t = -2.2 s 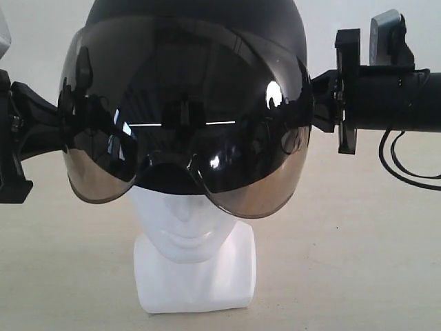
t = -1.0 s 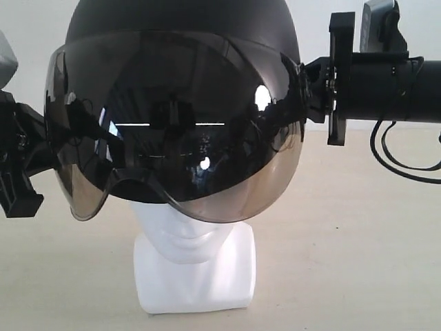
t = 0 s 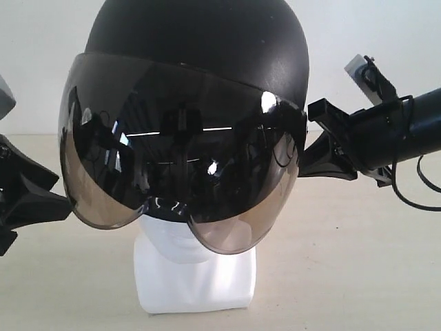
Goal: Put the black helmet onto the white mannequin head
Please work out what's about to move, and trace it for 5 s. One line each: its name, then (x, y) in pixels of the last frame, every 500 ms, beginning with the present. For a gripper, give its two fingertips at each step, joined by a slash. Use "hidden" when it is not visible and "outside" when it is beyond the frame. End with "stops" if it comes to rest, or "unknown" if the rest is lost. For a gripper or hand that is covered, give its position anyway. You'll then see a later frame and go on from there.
robot's left gripper: (58, 183)/(74, 210) outside outside (79, 8)/(80, 7) (89, 21)/(90, 20) (89, 37)/(90, 35) (89, 77)/(90, 76) (77, 80)/(79, 79) (62, 78)/(63, 77) (24, 58)/(24, 58) (17, 43)/(18, 43)
robot's right gripper: (290, 168)/(290, 169) (318, 136)/(318, 137) (319, 73)/(319, 74) (300, 81)/(300, 82) (299, 55)/(299, 56) (279, 30)/(279, 30) (275, 24)/(275, 25) (271, 12)/(271, 12) outside (358, 36)/(358, 37) (301, 27)/(301, 27)

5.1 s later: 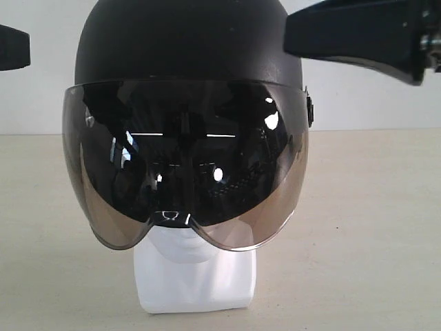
robot's left gripper: (17, 43)/(18, 43) (20, 54)/(21, 53) (27, 53)/(27, 52) (34, 49)/(35, 49) outside outside (19, 9)/(19, 10) (62, 53)/(62, 55) (79, 47)/(80, 49) (84, 101)/(84, 103) (88, 114)/(88, 116)
robot's right gripper: (274, 32)/(274, 32) (277, 34)/(277, 34) (302, 32)/(303, 32) (252, 43)/(253, 43) outside outside (234, 34)/(234, 34) (229, 32)/(230, 32) (220, 33)/(221, 33) (225, 64)/(226, 64) (231, 120)/(231, 120)

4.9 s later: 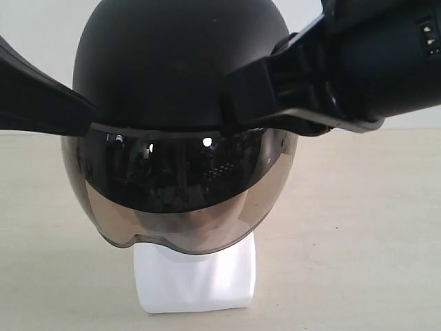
robot's left gripper: (88, 116)/(88, 118) (91, 106)/(91, 108) (90, 107)/(90, 109) (85, 104)/(85, 105) outside (48, 80)/(51, 81) (74, 95)/(76, 96) (79, 99)/(81, 100) (75, 105)/(77, 106) (37, 72)/(39, 72) (92, 92)/(94, 92)
robot's right gripper: (231, 120)/(231, 120) (230, 122)/(231, 122) (236, 171)/(237, 171) (255, 154)/(255, 154) (406, 103)/(407, 103) (323, 114)/(324, 113) (301, 110)/(302, 110) (300, 105)/(301, 105) (302, 97)/(302, 96) (349, 93)/(349, 93) (327, 108)/(327, 108)

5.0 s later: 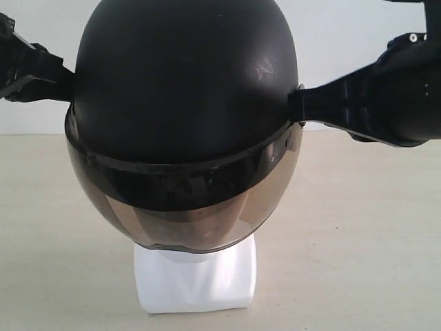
robot's left gripper: (92, 92)/(94, 92) (89, 89)/(91, 89) (81, 81)/(82, 81) (75, 88)/(77, 88) (64, 68)/(65, 68) outside outside outside outside outside outside
robot's right gripper: (327, 108)/(327, 108) (314, 111)/(315, 111) (312, 95)/(312, 95) (310, 81)/(311, 80) (343, 66)/(344, 66) outside outside stops

